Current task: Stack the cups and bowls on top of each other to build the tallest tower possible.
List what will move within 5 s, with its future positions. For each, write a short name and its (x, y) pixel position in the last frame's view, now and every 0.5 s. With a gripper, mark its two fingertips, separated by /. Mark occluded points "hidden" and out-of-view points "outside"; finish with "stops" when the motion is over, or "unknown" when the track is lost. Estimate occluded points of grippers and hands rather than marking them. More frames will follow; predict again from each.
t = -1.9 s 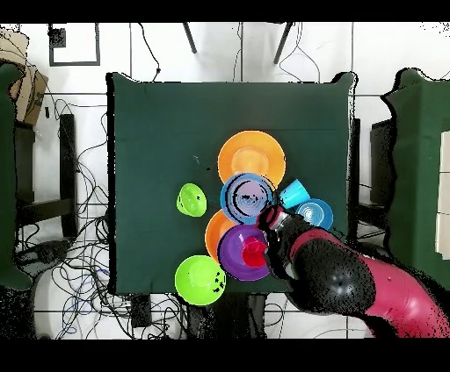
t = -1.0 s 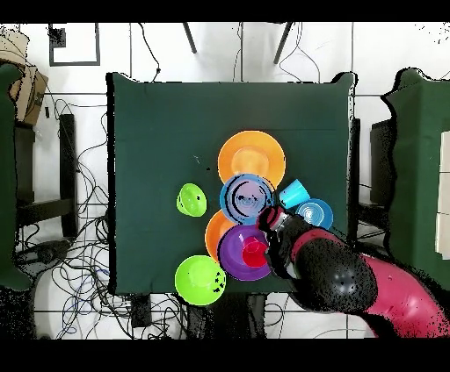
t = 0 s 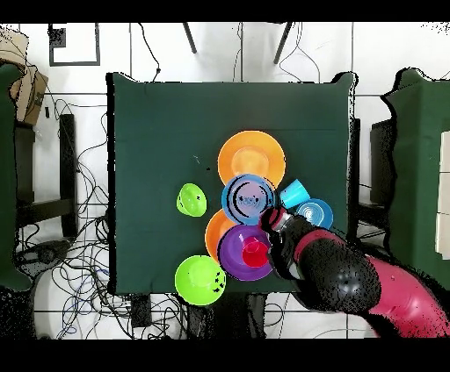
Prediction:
large translucent blue bowl: (249, 199) (249, 200) (248, 204) (248, 208) (247, 208) (248, 206) (247, 207) (244, 210) (243, 214) (244, 220) (245, 224)
gripper: (275, 210)/(275, 210) (274, 210)/(274, 210) (273, 214)/(273, 214) (273, 219)/(273, 219) (272, 217)/(272, 217) (273, 216)/(273, 216) (271, 217)/(271, 217) (269, 220)/(269, 220) (268, 225)/(268, 225) (271, 231)/(271, 231) (270, 234)/(270, 234)

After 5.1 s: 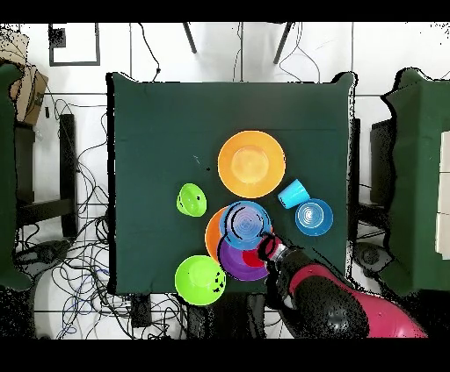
large translucent blue bowl: (245, 225) (245, 225) (247, 226) (255, 227) (255, 228) (249, 232) (246, 235) (246, 236) (246, 236) (249, 236) (253, 236)
gripper: (270, 235)/(270, 235) (270, 235)/(270, 235) (271, 235)/(271, 235) (280, 236)/(280, 236) (279, 237)/(279, 237) (273, 240)/(273, 240) (271, 243)/(271, 243) (270, 244)/(270, 244) (270, 244)/(270, 244) (272, 244)/(272, 244) (277, 245)/(277, 245)

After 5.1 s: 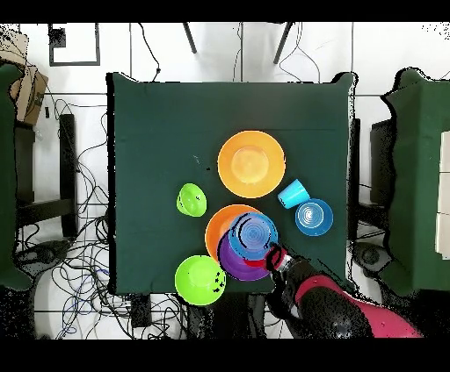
large translucent blue bowl: (253, 237) (248, 238) (246, 239) (250, 240) (255, 240) (257, 241) (257, 240) (257, 240) (252, 243) (248, 247) (246, 253)
gripper: (276, 245)/(276, 245) (271, 247)/(271, 247) (269, 247)/(269, 247) (272, 248)/(272, 248) (276, 249)/(276, 249) (278, 249)/(278, 249) (279, 249)/(279, 249) (280, 247)/(280, 247) (274, 251)/(274, 251) (270, 255)/(270, 255) (267, 261)/(267, 261)

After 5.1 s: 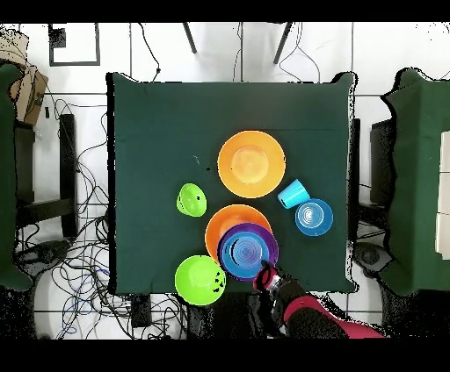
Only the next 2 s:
large translucent blue bowl: (245, 255) (247, 259) (251, 262) stops
gripper: (267, 262)/(267, 262) (268, 269)/(268, 269) (272, 272)/(272, 272) (276, 273)/(276, 273) (271, 275)/(271, 275)

